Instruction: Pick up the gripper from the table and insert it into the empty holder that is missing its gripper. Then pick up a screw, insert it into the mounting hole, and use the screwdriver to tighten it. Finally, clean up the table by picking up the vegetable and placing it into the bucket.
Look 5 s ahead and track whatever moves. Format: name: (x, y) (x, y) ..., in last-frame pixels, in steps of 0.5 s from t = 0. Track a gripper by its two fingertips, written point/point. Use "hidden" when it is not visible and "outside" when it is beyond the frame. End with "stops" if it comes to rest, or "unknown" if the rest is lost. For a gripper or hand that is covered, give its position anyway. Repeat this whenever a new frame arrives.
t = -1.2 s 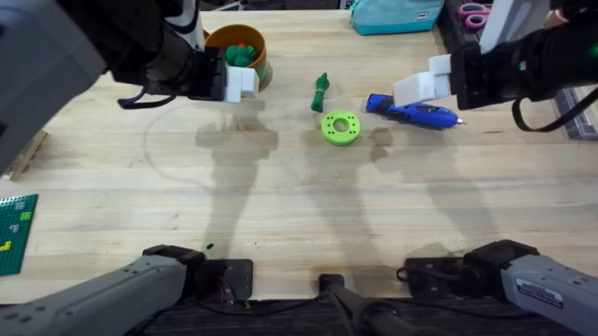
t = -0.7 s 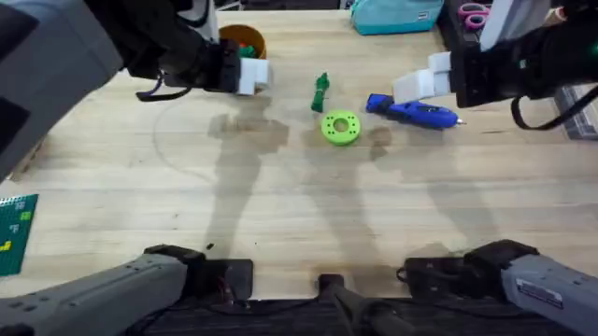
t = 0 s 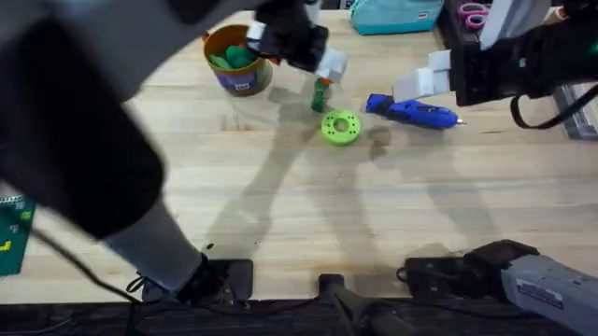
green toy vegetable: (320, 91) (320, 91) (320, 91) (318, 92) (301, 71) (254, 30) (217, 30) (218, 47) stops
left gripper: (278, 63)/(324, 83) (296, 81)/(339, 100) (301, 86)/(338, 100) (314, 91)/(322, 95) (299, 65)/(307, 71) (253, 19)/(262, 25) (214, 19)/(224, 24) (211, 36)/(229, 42) (199, 33)/(250, 44) (189, 24)/(249, 38) (184, 41)/(247, 55)

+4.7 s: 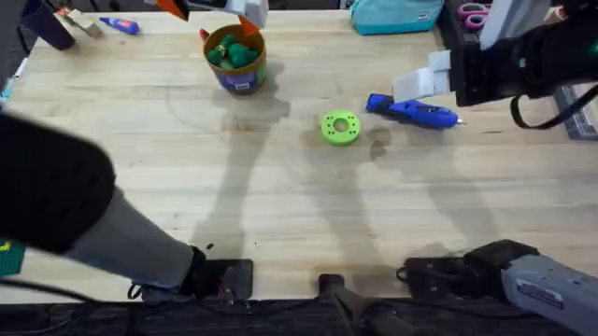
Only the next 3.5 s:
blue electric screwdriver: (414, 111) (414, 111) (414, 111) (414, 111) (414, 111) (413, 112) (411, 119) (409, 130)
left gripper: (185, 20)/(249, 35) (183, 55)/(247, 68) (181, 90)/(245, 101) (181, 90)/(245, 101) (170, 103)/(235, 107) (169, 103)/(233, 106) (167, 102)/(229, 105) (166, 100)/(224, 105)
right gripper: (402, 91)/(462, 80) (402, 91)/(462, 80) (402, 91)/(462, 80) (402, 91)/(462, 80) (409, 97)/(471, 88) (415, 100)/(477, 91) (422, 104)/(483, 96) (428, 106)/(487, 99)

